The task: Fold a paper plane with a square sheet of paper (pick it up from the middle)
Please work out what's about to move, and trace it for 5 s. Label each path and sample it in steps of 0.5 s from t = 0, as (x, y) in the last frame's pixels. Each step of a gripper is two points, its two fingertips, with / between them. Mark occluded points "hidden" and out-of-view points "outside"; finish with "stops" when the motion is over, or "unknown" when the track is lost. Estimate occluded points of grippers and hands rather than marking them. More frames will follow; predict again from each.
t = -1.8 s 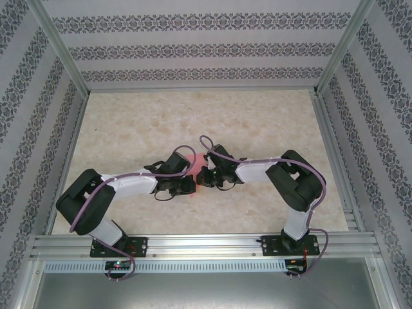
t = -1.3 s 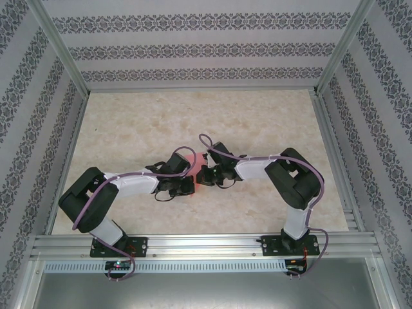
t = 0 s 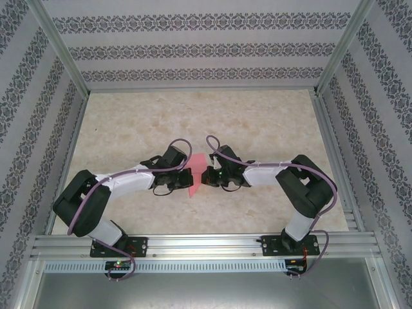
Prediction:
robot's right gripper: (202, 181)/(202, 181) (194, 187)/(194, 187) (194, 188)/(194, 188) (191, 189)/(191, 189) (189, 192)/(189, 192) (189, 192)/(189, 192) (190, 194)/(190, 194) (198, 182)/(198, 182) (202, 170)/(206, 172) (207, 171)/(212, 174) (205, 172)/(208, 174)

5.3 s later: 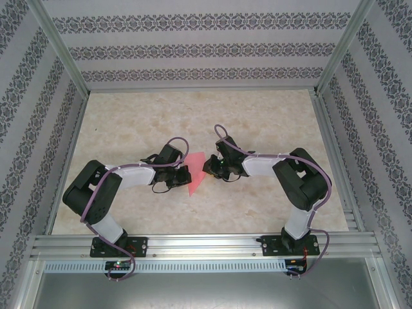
pink paper sheet: (194, 170) (194, 170) (201, 166) (208, 163) (212, 162) (211, 164) (210, 165) (210, 165) (210, 167) stops
robot's left gripper: (189, 181)/(190, 181) (189, 181)/(190, 181) (183, 181)/(189, 179) (172, 159)/(190, 157) (183, 157)/(198, 164) (195, 167)/(204, 177) (202, 169)/(206, 174) (201, 166)/(204, 170) (202, 168)/(203, 170) (204, 173)/(206, 174) (207, 172)/(208, 172)
robot's right gripper: (204, 171)/(206, 173) (199, 170)/(202, 171) (201, 172)/(201, 172) (218, 148)/(218, 148) (213, 160)/(213, 160) (212, 162)/(212, 162) (210, 163)/(210, 163) (210, 163)/(210, 164) (208, 160)/(211, 165) (214, 158)/(222, 164) (212, 168)/(219, 171)

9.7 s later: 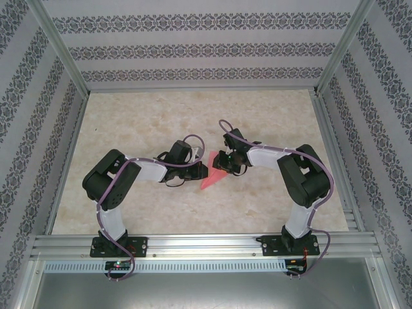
robot's left gripper: (207, 175)/(208, 174) (208, 169)/(210, 168) (208, 174)/(210, 174) (208, 174)/(208, 174) (207, 175)/(207, 175) (206, 175)/(207, 175) (206, 175)/(206, 175) (206, 175)/(206, 175) (207, 176)/(209, 176) (205, 181)/(208, 180) (203, 185)/(204, 185)
robot's right gripper: (215, 168)/(220, 170) (215, 168)/(220, 170) (215, 168)/(220, 171) (216, 169)/(220, 171) (215, 168)/(220, 170) (216, 159)/(221, 161) (212, 169)/(212, 169) (211, 171)/(211, 171) stops

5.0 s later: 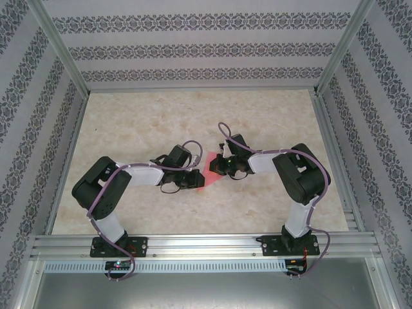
robot's left gripper: (203, 186)/(204, 185) (199, 190)/(201, 190) (206, 178)/(207, 178) (205, 181)/(205, 181) (198, 189)/(198, 189) (197, 180)/(197, 180) (202, 177)/(203, 177) (201, 180)/(201, 180) (198, 183)/(198, 183) stops
robot's right gripper: (209, 171)/(209, 171) (209, 171)/(209, 171) (209, 171)/(209, 171) (209, 171)/(209, 171) (208, 171)/(208, 171) (206, 170)/(206, 170) (206, 170)/(206, 170) (208, 170)/(208, 170) (203, 174)/(203, 174) (204, 176)/(204, 176) (214, 163)/(214, 163)

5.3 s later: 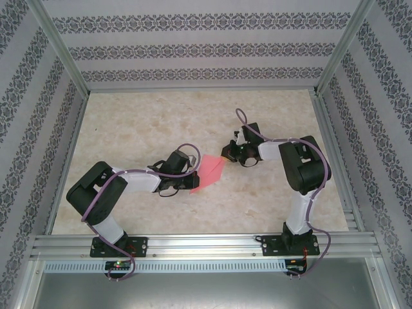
robot's left gripper: (198, 184)/(198, 184) (198, 184)/(198, 184) (198, 185)/(198, 185) (195, 189)/(195, 189) (192, 195)/(192, 195) (192, 195)/(192, 195) (192, 195)/(192, 195) (192, 194)/(193, 194) (190, 194)/(192, 194) (182, 171)/(196, 167) (167, 176)/(187, 170)
robot's right gripper: (221, 155)/(221, 155) (210, 158)/(210, 158) (202, 176)/(202, 176) (201, 176)/(201, 176) (200, 176)/(200, 176) (193, 182)/(193, 182) (198, 178)/(198, 178) (209, 162)/(209, 162) (217, 148)/(220, 149) (208, 162)/(216, 167) (203, 167)/(209, 171)

